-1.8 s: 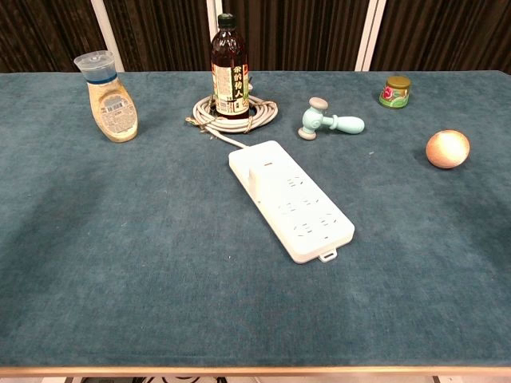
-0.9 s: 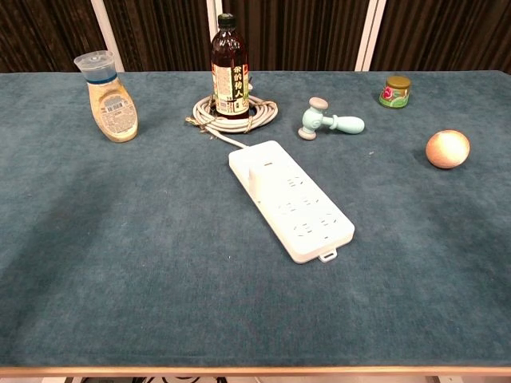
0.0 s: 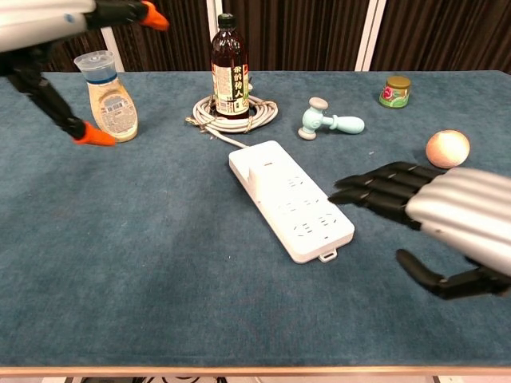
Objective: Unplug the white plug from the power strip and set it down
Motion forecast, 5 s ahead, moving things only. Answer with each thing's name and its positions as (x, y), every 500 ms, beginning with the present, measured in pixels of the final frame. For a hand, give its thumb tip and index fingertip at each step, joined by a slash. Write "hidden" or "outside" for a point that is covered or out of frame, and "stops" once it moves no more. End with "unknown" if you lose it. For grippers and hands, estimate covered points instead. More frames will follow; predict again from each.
left robot hand: (113, 141)/(166, 26) (180, 169)/(235, 66) (222, 189)/(275, 96) (234, 201)/(286, 112) (242, 213)/(291, 139) (251, 217)/(294, 162) (262, 210)/(294, 170) (261, 206)/(291, 169) stops
right robot hand: (400, 255)/(330, 199) (351, 261)/(292, 215) (336, 265)/(283, 223) (335, 270)/(282, 224) (341, 273)/(287, 226) (348, 273)/(293, 227) (354, 270)/(299, 225) (358, 270)/(303, 224) (359, 270)/(304, 224) (361, 268)/(307, 223) (362, 271)/(309, 223)

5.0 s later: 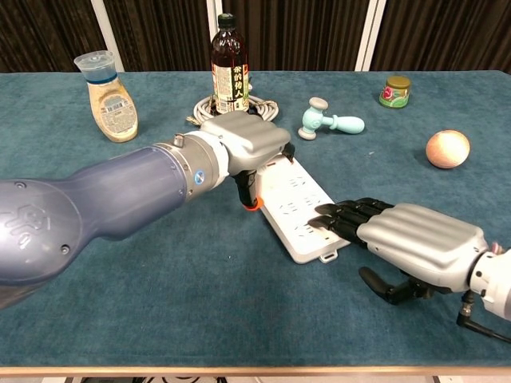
white plug: (271, 179) (277, 177) (281, 178) (286, 177) (285, 179) (275, 184) (269, 183) (275, 181) (282, 166) (274, 135) (211, 145)
white power strip: (292, 201) (296, 199) (299, 202) (301, 203) (301, 205) (296, 210) (291, 211) stops
left robot hand: (260, 204)/(290, 165) (266, 202)/(296, 161) (270, 202)/(300, 161) (275, 199)/(304, 159) (282, 195)/(304, 161) (278, 197)/(295, 167) (273, 195)/(290, 166) (279, 192)/(296, 165) (288, 177)/(303, 149) (282, 145)/(296, 116) (217, 155)/(230, 129)
right robot hand: (362, 271)/(309, 223) (362, 272)/(310, 222) (359, 276)/(306, 225) (357, 279)/(303, 228) (355, 282)/(300, 231) (353, 287)/(296, 236) (350, 291)/(292, 239) (350, 293)/(291, 240) (351, 296)/(292, 243) (348, 278)/(291, 229) (375, 190)/(326, 135)

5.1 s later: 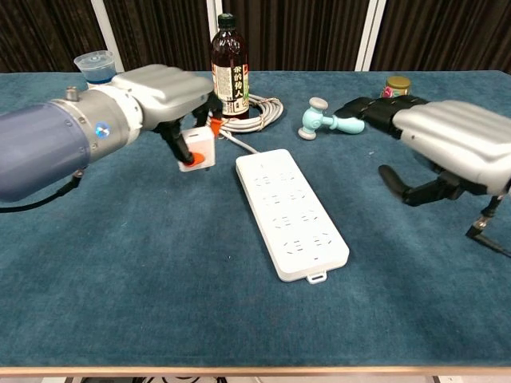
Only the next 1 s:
white plug: (196, 149) (152, 177) (158, 175)
left robot hand: (202, 159)/(215, 134) (162, 168)/(192, 104) (70, 164)/(100, 67)
right robot hand: (382, 169)/(335, 113) (418, 141)/(374, 81) outside

